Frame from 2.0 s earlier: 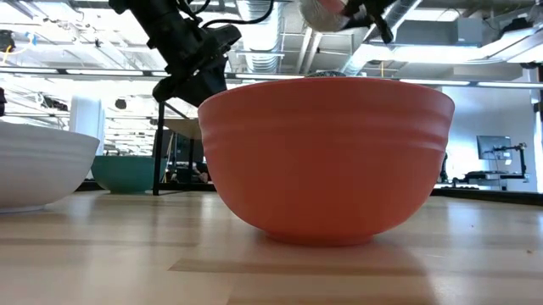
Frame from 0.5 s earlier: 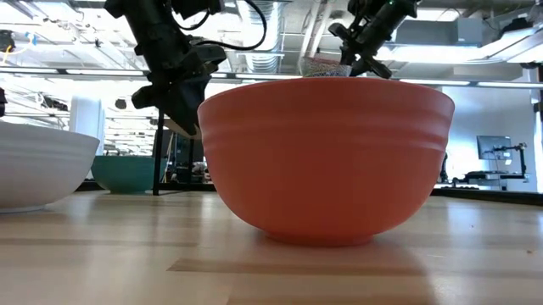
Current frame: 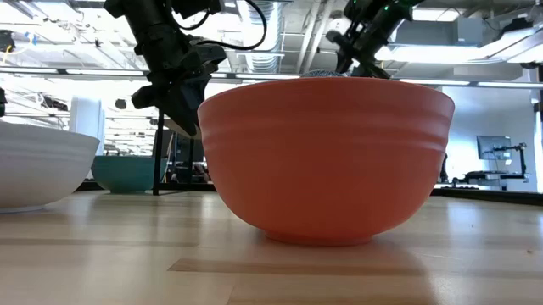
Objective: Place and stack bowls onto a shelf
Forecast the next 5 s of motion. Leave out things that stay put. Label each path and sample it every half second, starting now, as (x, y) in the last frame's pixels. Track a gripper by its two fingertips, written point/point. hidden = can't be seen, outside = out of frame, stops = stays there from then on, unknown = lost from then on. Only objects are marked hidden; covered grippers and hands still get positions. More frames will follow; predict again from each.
small black-and-white patterned bowl: hidden hidden (325, 77) (323, 65) (325, 53) (328, 54) (329, 63) (329, 69) (330, 75) (328, 82) (327, 78)
robot's left gripper: (195, 134)/(203, 130) (195, 134)/(203, 129) (202, 130)/(210, 127) (234, 113)/(242, 108) (257, 123)/(265, 118) (260, 125)/(268, 121) (260, 125)/(268, 121) (260, 126)/(268, 122) (260, 126)/(268, 122) (259, 127)/(267, 123) (256, 131)/(265, 126)
robot's right gripper: (331, 85)/(339, 91) (329, 89)/(334, 93) (331, 87)/(334, 90) (325, 78)/(328, 82) (325, 70)/(327, 75) (328, 70)/(330, 75) (330, 79)/(333, 83) (332, 87)/(335, 91) (332, 87)/(335, 91) (328, 84)/(334, 91) (325, 75)/(330, 82)

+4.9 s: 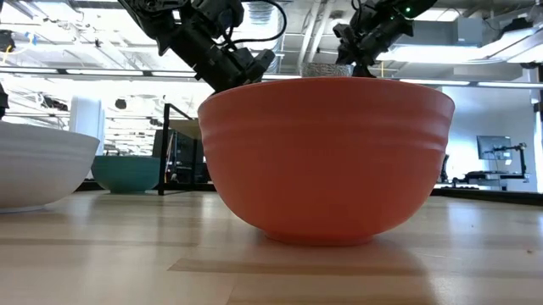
robot's left gripper: (257, 130)/(265, 125) (257, 131)/(265, 127) (257, 131)/(265, 127) (257, 130)/(265, 126) (258, 128)/(266, 123) (258, 127)/(266, 122) (257, 127)/(265, 121) (257, 127)/(265, 122) (295, 32)/(298, 28) (332, 40)/(334, 39) (325, 59)/(326, 58)
robot's right gripper: (326, 78)/(330, 85) (323, 75)/(327, 82) (320, 73)/(322, 78) (317, 71)/(319, 76) (314, 68)/(315, 73) (313, 68)/(315, 74) (313, 70)/(316, 76) (313, 65)/(316, 70) (330, 61)/(333, 66) (329, 69)/(331, 76) (330, 70)/(333, 77)

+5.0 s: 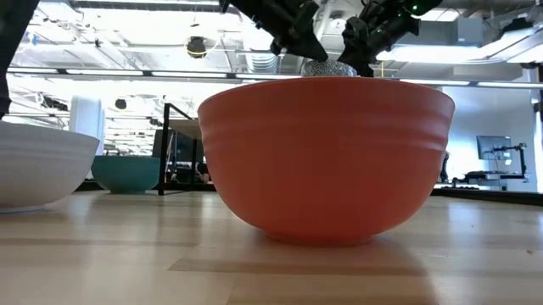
robot's left gripper: (325, 59)/(326, 58) (319, 66)/(320, 65) (313, 72)/(314, 72) (303, 59)/(304, 58) (283, 92)/(284, 92) (284, 100)/(285, 99) (298, 101)/(299, 101) (295, 97)/(296, 97) (295, 80)/(296, 79) (297, 77)/(298, 77) (290, 67)/(290, 67)
robot's right gripper: (330, 70)/(333, 77) (329, 80)/(332, 87) (328, 79)/(330, 86) (331, 57)/(333, 65) (348, 80)/(352, 87) (349, 89)/(354, 96) (347, 88)/(352, 95) (353, 74)/(358, 81) (355, 43)/(357, 50) (344, 43)/(345, 43) (339, 29)/(340, 30)

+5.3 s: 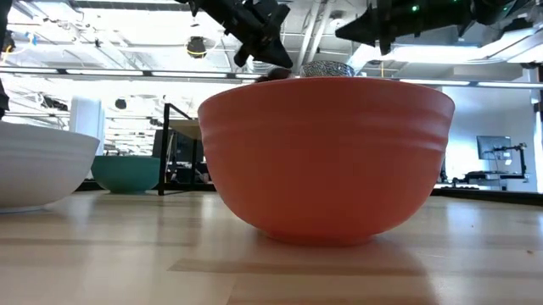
robot's left gripper: (291, 65)/(291, 65) (290, 67)/(290, 67) (290, 67)/(290, 67) (290, 67)/(290, 67) (294, 59)/(294, 59) (305, 66)/(305, 66) (304, 69)/(304, 69) (299, 78)/(299, 78) (298, 89)/(298, 89) (280, 75)/(280, 75) (233, 62)/(233, 62)
robot's right gripper: (335, 34)/(336, 34) (330, 49)/(330, 49) (329, 61)/(330, 61) (327, 68)/(328, 68) (331, 55)/(332, 55) (340, 57)/(341, 57) (342, 69)/(342, 69) (341, 69)/(341, 69) (351, 60)/(352, 60) (355, 50)/(356, 50) (341, 17)/(341, 18)

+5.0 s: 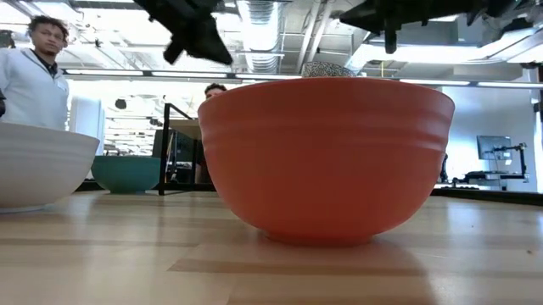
large red bowl: (325, 158) (325, 158) (325, 158) (325, 158) (325, 158) (325, 158) (325, 158) (349, 161) (354, 163) stops
robot's left gripper: (233, 62)/(233, 62) (175, 68)/(175, 68) (151, 89)/(152, 81) (142, 91)/(146, 77) (39, 151)/(36, 142) (25, 157)/(13, 150) (75, 128)/(64, 118) (105, 99)/(93, 88) (109, 107)/(96, 101) (169, 87)/(161, 76) (198, 79)/(195, 67)
robot's right gripper: (341, 17)/(341, 18) (312, 34)/(313, 35) (275, 80)/(283, 91) (292, 94)/(303, 117) (326, 109)/(331, 127) (330, 100)/(334, 121) (364, 92)/(360, 119) (370, 145)/(375, 164) (343, 121)/(353, 133) (351, 141)/(358, 149) (356, 152)/(364, 159)

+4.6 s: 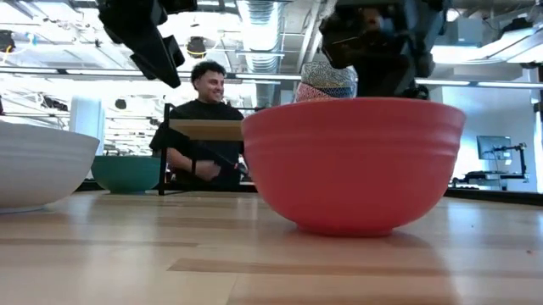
large red bowl: (352, 164) (353, 164) (322, 134) (296, 105) (291, 79) (276, 52) (248, 44) (229, 60) (228, 92) (231, 104) (231, 105)
robot's left gripper: (175, 85)/(168, 73) (202, 76)/(199, 64) (233, 82)/(233, 68) (260, 70)/(265, 55) (265, 67)/(269, 64) (265, 58)/(265, 58) (231, 43)/(231, 43) (209, 59)/(209, 59) (211, 94)/(211, 94) (214, 107)/(215, 107) (210, 80)/(218, 76)
robot's right gripper: (357, 140)/(364, 148) (358, 157)/(365, 165) (340, 140)/(341, 140) (319, 103)/(320, 104) (307, 63)/(308, 63) (305, 31)/(308, 32) outside outside (313, 8)/(317, 15) (307, 23)/(312, 30) (286, 50)/(293, 56)

